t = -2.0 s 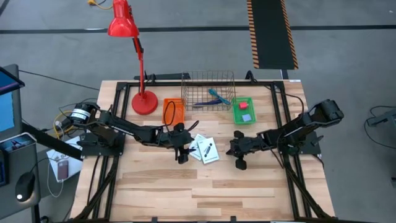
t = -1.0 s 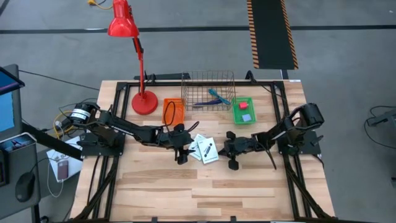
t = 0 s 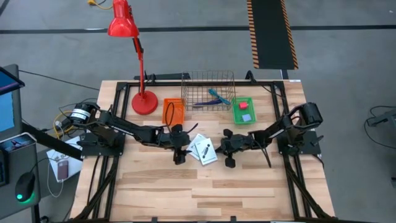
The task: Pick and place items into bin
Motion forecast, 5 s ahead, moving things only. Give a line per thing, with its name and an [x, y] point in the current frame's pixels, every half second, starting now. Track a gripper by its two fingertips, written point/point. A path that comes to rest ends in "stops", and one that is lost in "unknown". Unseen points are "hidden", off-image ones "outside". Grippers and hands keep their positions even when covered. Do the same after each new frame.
robot's left gripper: [191, 142]/[192, 151] [191, 139]/[192, 148] [193, 138]/[194, 147] [197, 144]/[197, 152] [200, 143]/[200, 152] [202, 143]/[202, 152] [205, 143]/[204, 152] [207, 142]/[205, 151] [208, 139]/[207, 149] stops

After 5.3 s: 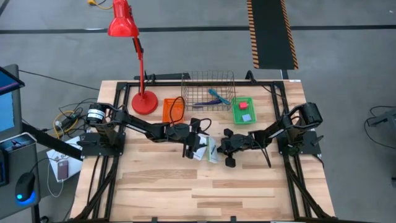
white product box with green sides: [212, 151] [213, 153] [216, 154] [216, 154] [213, 151] [205, 136] [183, 117] [177, 112] stops
robot's left gripper: [209, 136]/[207, 146] [212, 141]/[209, 150] [215, 145]/[212, 153] [212, 149]/[212, 151] [206, 146]/[206, 147] [198, 132]/[198, 133] [175, 114]/[175, 115] [165, 109]/[165, 110] stops

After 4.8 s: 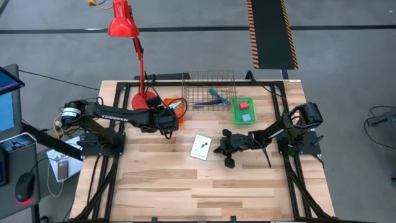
robot's left gripper: [165, 109]/[166, 112] [164, 108]/[166, 113] [165, 109]/[167, 114] [177, 126]/[178, 131] [183, 139]/[183, 145] [185, 146]/[186, 151] [189, 143]/[189, 149] stops
robot's right gripper: [214, 152]/[214, 152] [214, 152]/[214, 152] [214, 152]/[214, 152] [213, 150]/[213, 150] [211, 141]/[211, 141] [213, 139]/[213, 139] [208, 145]/[208, 145] [208, 146]/[208, 146] [205, 149]/[205, 149] [204, 148]/[204, 148] [202, 148]/[202, 148]

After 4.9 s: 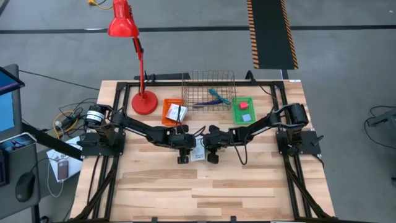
robot's right gripper: [202, 148]/[202, 148] [201, 150]/[202, 147] [202, 149]/[202, 146] [202, 147]/[203, 144] [203, 143]/[204, 140] [203, 142]/[204, 139] [201, 142]/[202, 138] [202, 142]/[203, 136] [202, 142]/[204, 134] stops

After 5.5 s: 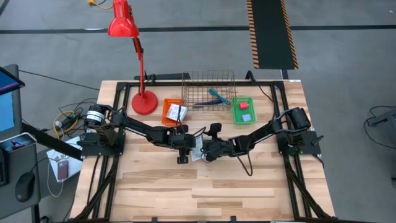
robot's right gripper: [201, 140]/[202, 132] [200, 142]/[200, 135] [200, 142]/[200, 135] [199, 145]/[198, 137] [199, 144]/[198, 137] [200, 144]/[198, 137] [200, 146]/[197, 140] [199, 147]/[198, 143] [201, 147]/[200, 145] [203, 148]/[203, 146] [208, 148]/[207, 147]

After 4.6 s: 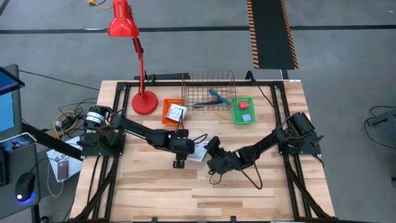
white product box with green sides: [197, 151] [202, 149] [201, 143] [199, 141] [198, 142] [197, 141] [191, 129] [177, 116] stops
robot's left gripper: [189, 149]/[188, 155] [187, 141]/[186, 147] [189, 141]/[188, 146] [192, 142]/[191, 147] [191, 141]/[191, 142] [190, 141]/[190, 142] [182, 130]/[182, 131] [171, 119]/[172, 120] [166, 118]/[167, 119] stops
robot's right gripper: [205, 148]/[204, 146] [208, 148]/[207, 147] [206, 141]/[206, 139] [203, 139]/[203, 137] [203, 139]/[203, 138] [204, 146]/[204, 140] [211, 144]/[211, 137] [211, 140]/[212, 133] stops

